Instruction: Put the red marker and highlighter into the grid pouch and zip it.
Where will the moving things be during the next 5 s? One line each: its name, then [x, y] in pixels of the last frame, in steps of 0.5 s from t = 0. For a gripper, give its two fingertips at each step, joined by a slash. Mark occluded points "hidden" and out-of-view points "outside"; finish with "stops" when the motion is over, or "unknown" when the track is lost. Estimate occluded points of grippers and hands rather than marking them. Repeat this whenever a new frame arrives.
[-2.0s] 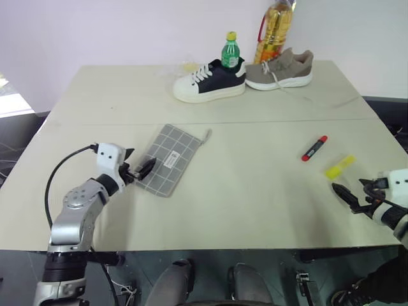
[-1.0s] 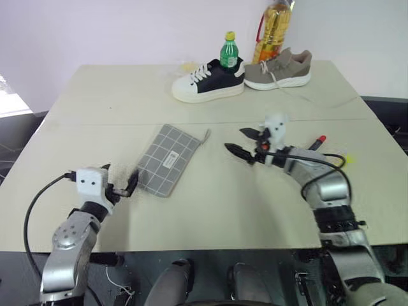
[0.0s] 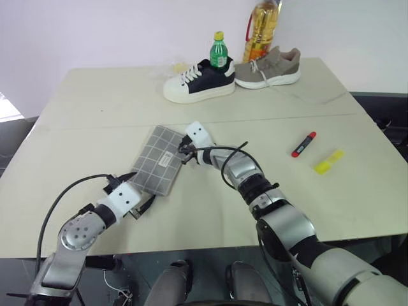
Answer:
gray grid pouch: [160, 161] [158, 162] [158, 163] [157, 161] [157, 156] [167, 149] [184, 153] [189, 154] [210, 141] [226, 130] [222, 135]
left gripper: [137, 172]/[156, 194] [143, 172]/[159, 197] [145, 172]/[158, 198] [153, 169]/[159, 192] [157, 171]/[157, 178] [158, 160]/[161, 162] [174, 158]/[176, 160] [180, 159]/[183, 161] [202, 148]/[205, 150] [210, 145]/[214, 147] [204, 150]/[207, 152]
right gripper: [177, 149]/[179, 145] [175, 150]/[177, 147] [174, 152]/[176, 148] [172, 153]/[174, 149] [172, 153]/[174, 150] [198, 128]/[204, 122] [219, 135]/[232, 123] [223, 134]/[227, 130] [218, 142]/[220, 140] [223, 151]/[228, 147] [274, 139]/[290, 131]

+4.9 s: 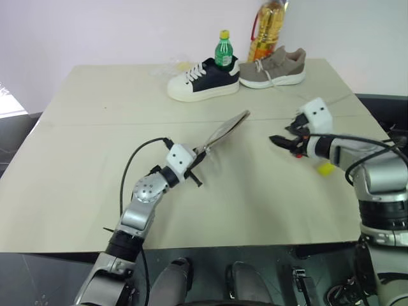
gray grid pouch: [221, 135] [228, 135] [221, 133] [220, 136] [221, 147] [222, 158] [233, 148] [243, 145] [245, 147] [242, 150] [240, 153]
red and black marker: [308, 145] [306, 145] [282, 117] [261, 118] [249, 137] [237, 157] [247, 144] [256, 140] [258, 141] hidden hidden
yellow highlighter: [333, 164] [331, 163] [327, 161] [326, 161] hidden hidden [330, 162] [331, 163] [317, 158] [293, 156] [269, 153]
left gripper: [203, 150]/[207, 152] [207, 150]/[210, 153] [201, 147]/[204, 150] [198, 149]/[201, 152] [197, 157]/[199, 161] [196, 165]/[197, 170] [209, 160]/[211, 164] [219, 158]/[222, 161] [219, 159]/[221, 162] [215, 160]/[217, 164] [211, 161]/[213, 165]
right gripper: [268, 137]/[284, 128] [296, 146]/[312, 144] [281, 123]/[288, 119] [262, 125]/[265, 120] [243, 143]/[244, 139] [224, 161]/[224, 157] [287, 151]/[304, 143] [319, 154]/[339, 152] [315, 157]/[320, 155] [291, 155]/[294, 152] [266, 154]/[267, 148]

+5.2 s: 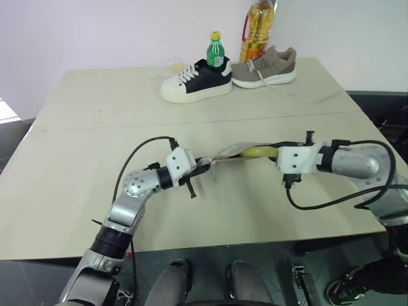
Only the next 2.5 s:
gray grid pouch: [239, 154] [242, 143] [246, 129] [244, 129] [240, 142] [236, 155]
left gripper: [209, 162]/[211, 166] [218, 153]/[221, 156] [227, 138]/[230, 141] [225, 135]/[229, 140] [218, 142]/[225, 152] [211, 149]/[220, 163]
right gripper: [256, 153]/[256, 147] [238, 155]/[244, 144] [225, 155]/[239, 141] [224, 153]/[240, 142] [249, 156]/[264, 143] [274, 159]/[288, 145]

